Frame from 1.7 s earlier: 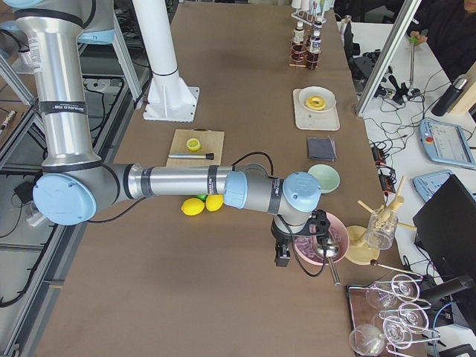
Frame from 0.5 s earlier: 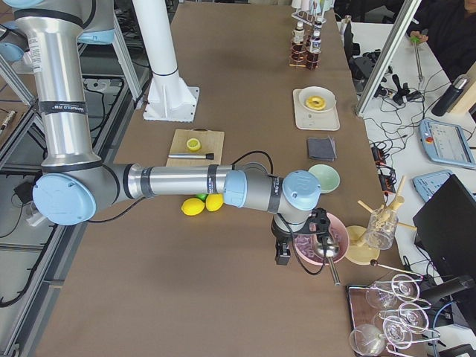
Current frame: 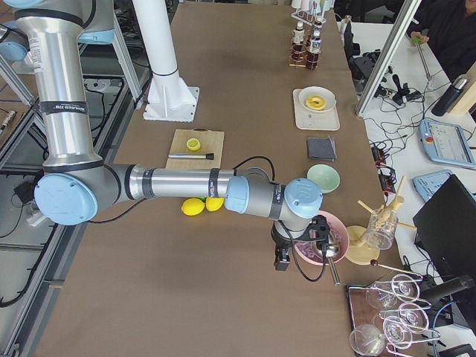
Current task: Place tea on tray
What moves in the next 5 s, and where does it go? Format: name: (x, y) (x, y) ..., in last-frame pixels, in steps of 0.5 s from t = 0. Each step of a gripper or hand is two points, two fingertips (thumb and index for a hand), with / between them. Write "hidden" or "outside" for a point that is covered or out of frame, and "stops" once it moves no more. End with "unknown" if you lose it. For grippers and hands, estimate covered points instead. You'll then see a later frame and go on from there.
reacher tool with green handle: (425, 62) (420, 63) (415, 64) (411, 64) (412, 63) stops
robot's right gripper: (277, 236)/(277, 264) (277, 238)/(278, 266) (279, 237)/(280, 265) (278, 236)/(280, 264) (279, 235)/(281, 262) (280, 234)/(282, 261) (280, 233)/(282, 260) (282, 231)/(284, 258) (286, 226)/(290, 253) (289, 224)/(293, 251) (293, 223)/(296, 250)

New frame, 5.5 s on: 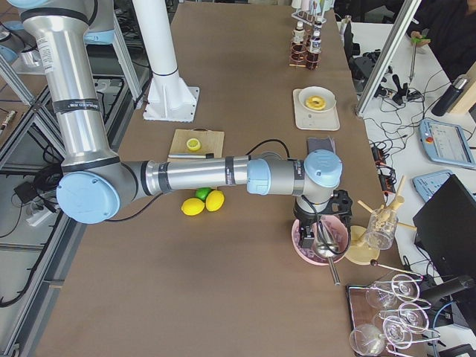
tea bottle with white cap: (298, 42) (298, 42) (298, 42) (298, 42) (298, 42) (298, 42) (298, 42) (298, 41) (298, 40) (297, 32) (296, 21)
hand on the right: outside outside outside outside outside (463, 13)/(468, 7) (460, 15)/(467, 9) (456, 29)/(459, 28) (453, 43)/(450, 48) outside outside
robot's left gripper: outside/(293, 1) (295, 3)/(292, 8) (296, 5)/(296, 10) (296, 12)/(296, 19) (296, 21)/(295, 28) (297, 23)/(295, 30) (300, 24)/(298, 30) (301, 23)/(300, 28) (300, 24)/(299, 27) (302, 14)/(301, 16) outside

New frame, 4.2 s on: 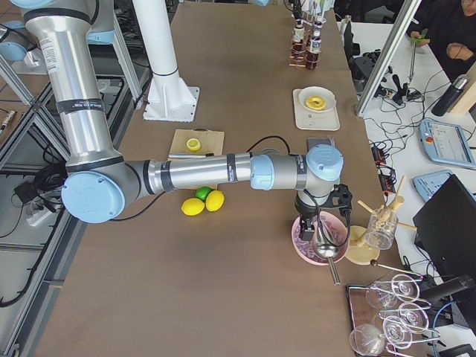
tea bottle with white cap: (297, 39) (296, 28) (295, 17) (290, 18) (276, 45) (265, 64) (255, 79) (251, 89) stops
robot's left gripper: (300, 23)/(299, 26) (303, 8)/(302, 11) outside outside (279, 24)/(279, 26) (266, 49)/(266, 52) (254, 65)/(253, 69) (252, 72)/(251, 76) (252, 71)/(251, 77) (256, 58)/(254, 67) (275, 44)/(275, 52)
robot's right gripper: (300, 211)/(302, 237) (299, 212)/(301, 237) (299, 211)/(301, 237) (299, 211)/(301, 237) (298, 212)/(300, 238) (300, 208)/(302, 233) (299, 206)/(302, 231) (298, 205)/(301, 230) (298, 205)/(301, 230) (299, 204)/(301, 230) (300, 201)/(303, 227)

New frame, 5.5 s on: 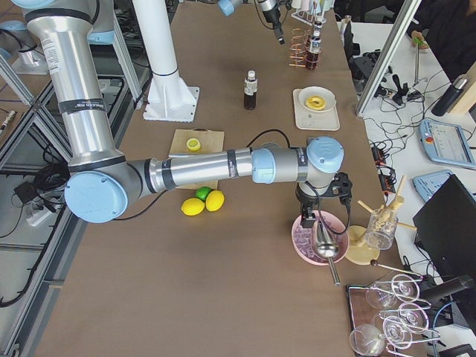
reacher tool with green handle: (416, 62) (416, 62) (416, 62) (416, 62) (417, 61) (421, 53) (425, 45) (425, 46) (423, 50) (422, 53) (422, 54)
hand on the left: (423, 39)/(417, 45) (423, 39)/(417, 45) (423, 39)/(417, 45) (423, 39)/(417, 45) (424, 37)/(418, 42) (425, 25)/(420, 31) (427, 14)/(422, 20) (427, 10)/(422, 17) (425, 13)/(420, 20) (422, 15)/(418, 22) (421, 17)/(416, 24)
robot's left gripper: (284, 32)/(285, 40) (283, 24)/(285, 33) outside/(281, 9) outside outside outside outside outside stops
robot's right gripper: (302, 195)/(305, 220) (305, 181)/(308, 205) (299, 173)/(304, 195) (297, 134)/(303, 151) (289, 98)/(292, 112) (272, 81)/(274, 93) (256, 70)/(257, 82) (253, 66)/(255, 77) (255, 67)/(256, 77) (255, 70)/(257, 79) (253, 71)/(254, 79)

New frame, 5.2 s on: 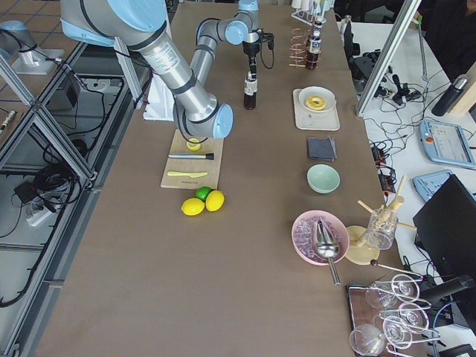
tea bottle with white cap: (251, 91) (251, 91) (254, 92) (279, 95) (304, 99) (324, 102) (323, 105) (322, 109) stops
reacher tool with green handle: (423, 55) (423, 50) (424, 46) (426, 41) (429, 37) (430, 35) (426, 46) (422, 56) (418, 62) stops
hand on the left: (421, 18)/(416, 24) (420, 18)/(416, 23) (420, 17)/(416, 23) (424, 14)/(419, 20) (428, 10)/(423, 17) (430, 9)/(425, 16) (426, 19)/(421, 26) (422, 30)/(416, 35) (420, 35)/(414, 40) stops
robot's right gripper: (252, 72)/(253, 79) (252, 74)/(253, 78) (260, 69)/(260, 73) (288, 63)/(288, 67) (322, 71)/(323, 75) (330, 84)/(331, 89) (326, 88)/(327, 92) (324, 90)/(326, 94) (325, 83)/(329, 93) (319, 62)/(322, 74) (311, 101)/(314, 112)

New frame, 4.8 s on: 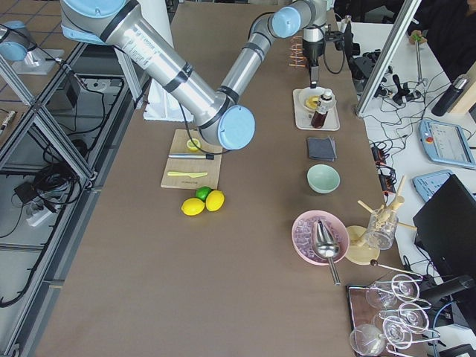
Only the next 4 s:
robot's right gripper: (311, 77)/(313, 89) (306, 157)/(313, 171) (280, 228)/(283, 253) (272, 239)/(273, 266) (273, 237)/(274, 265) stops

